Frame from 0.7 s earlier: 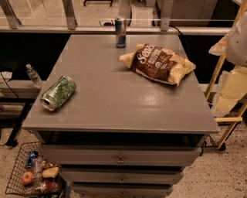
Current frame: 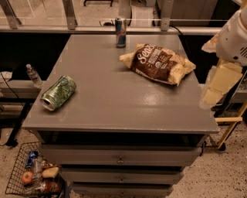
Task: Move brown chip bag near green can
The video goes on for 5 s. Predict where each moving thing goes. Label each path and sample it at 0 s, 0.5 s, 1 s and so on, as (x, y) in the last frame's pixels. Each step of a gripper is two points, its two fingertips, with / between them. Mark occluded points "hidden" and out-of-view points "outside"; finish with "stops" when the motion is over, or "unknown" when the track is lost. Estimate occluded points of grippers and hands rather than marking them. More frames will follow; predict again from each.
brown chip bag: (158, 64) (158, 64) (158, 64) (158, 64) (158, 64) (158, 64) (158, 64) (157, 65) (151, 62) (143, 58) (134, 55)
robot gripper: (204, 106)/(203, 48) (179, 89)/(185, 41) (170, 83)/(180, 39) (164, 79)/(176, 38) (150, 71)/(162, 35) (138, 68)/(149, 36) (135, 72)/(146, 43) (136, 69)/(143, 54) (133, 61)/(138, 53) (128, 52)/(131, 45) (121, 46)/(125, 39)

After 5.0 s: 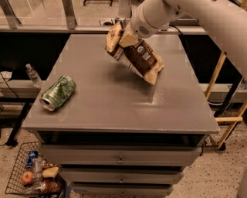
brown chip bag: (134, 55) (122, 55) (111, 55) (101, 57) (94, 60) (90, 63) (85, 66) (85, 66) (83, 67) stops
green can: (58, 93) (58, 93) (58, 93) (58, 93) (58, 93) (58, 93) (58, 93) (58, 93) (58, 93) (56, 97) (55, 101)
robot gripper: (121, 46)/(125, 39) (109, 47)/(113, 40) (98, 48)/(101, 41) (87, 52)/(91, 44) (78, 59)/(83, 51) (73, 63)/(78, 55) (68, 67)/(73, 59) (67, 68)/(72, 60) (66, 71)/(71, 59) (66, 78)/(69, 51) (69, 82)/(70, 43)

